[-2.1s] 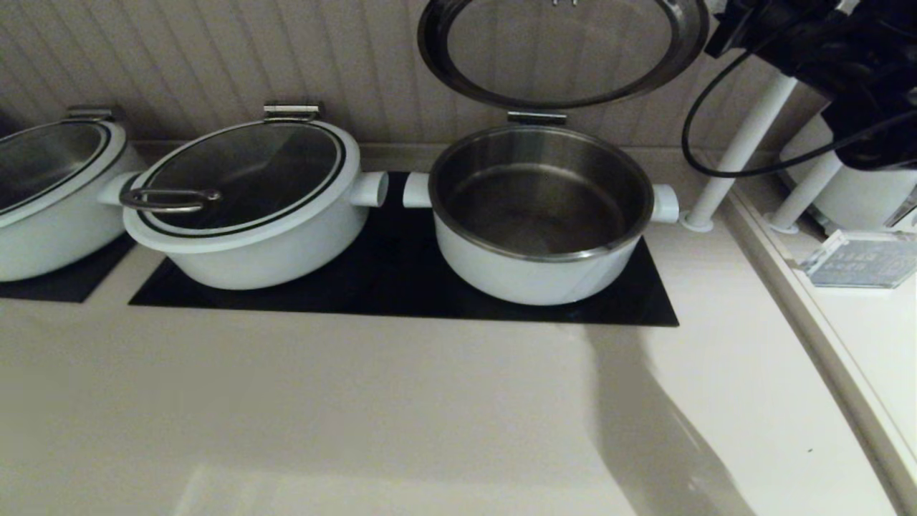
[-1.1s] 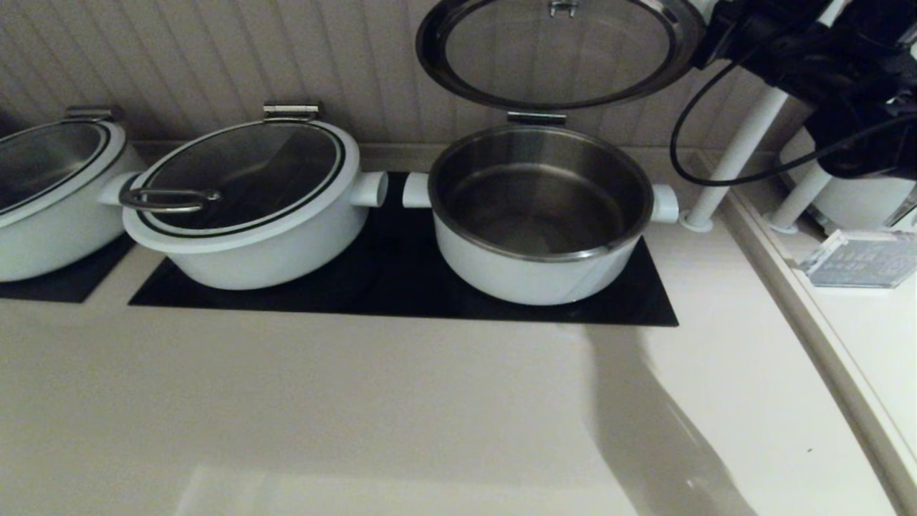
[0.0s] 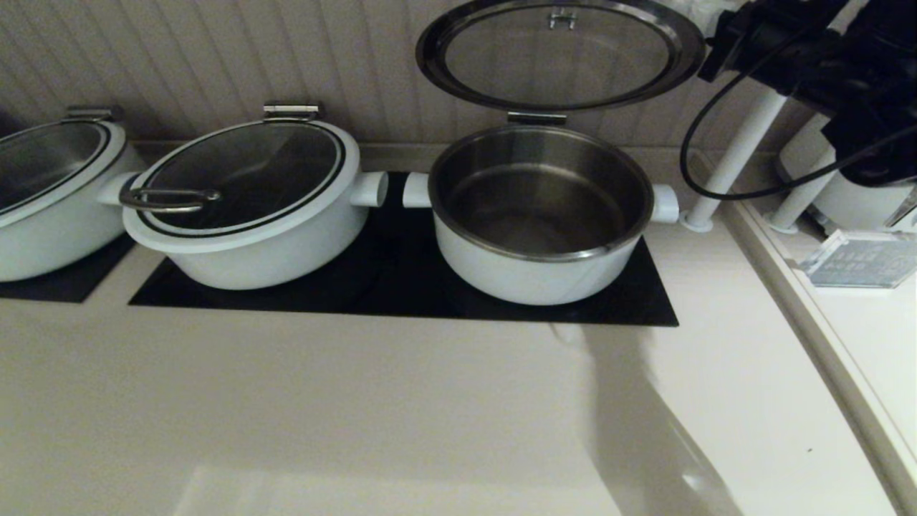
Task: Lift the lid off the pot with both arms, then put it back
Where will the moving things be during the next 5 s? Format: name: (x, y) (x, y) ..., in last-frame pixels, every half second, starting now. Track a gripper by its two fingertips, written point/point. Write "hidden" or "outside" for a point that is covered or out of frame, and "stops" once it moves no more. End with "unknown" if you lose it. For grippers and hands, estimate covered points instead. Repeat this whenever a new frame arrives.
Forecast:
glass pot lid with white rim and metal handle: (560, 53) (559, 69) (556, 89) (553, 109) (548, 134) (544, 152) (542, 165) (541, 179) (540, 189) stops
robot's right gripper: outside (651, 17)/(653, 15) (639, 41)/(641, 40) (630, 71)/(632, 70) (625, 105)/(626, 104) (617, 136)/(619, 134) (608, 157)/(609, 155) (606, 183)/(607, 182) (599, 207)/(601, 205) (596, 220)/(598, 218) (597, 223)/(598, 221)

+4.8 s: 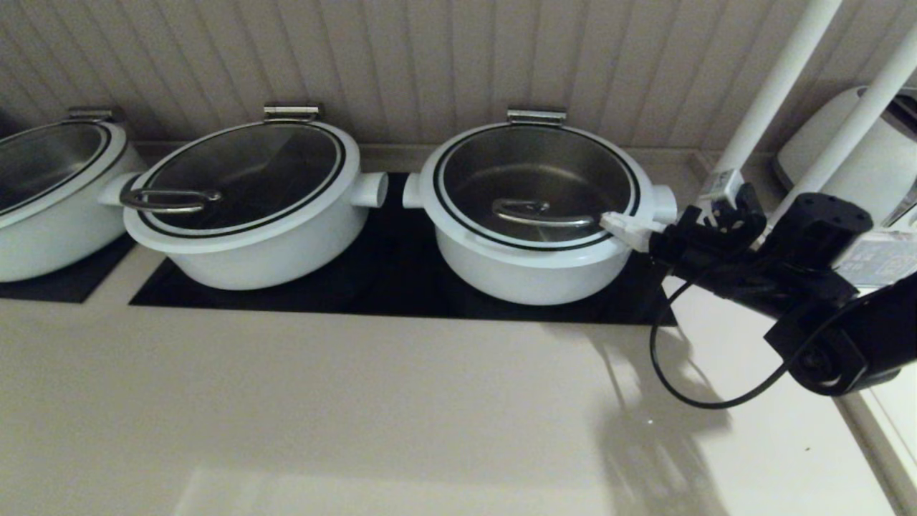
robot's right gripper: (596, 223)/(598, 221) (603, 217)/(604, 215) (636, 191)/(638, 189) (706, 189)/(708, 187) (754, 280)/(756, 279) (798, 367)/(800, 366) (828, 394)/(831, 393) (863, 457)/(866, 456) outside outside outside

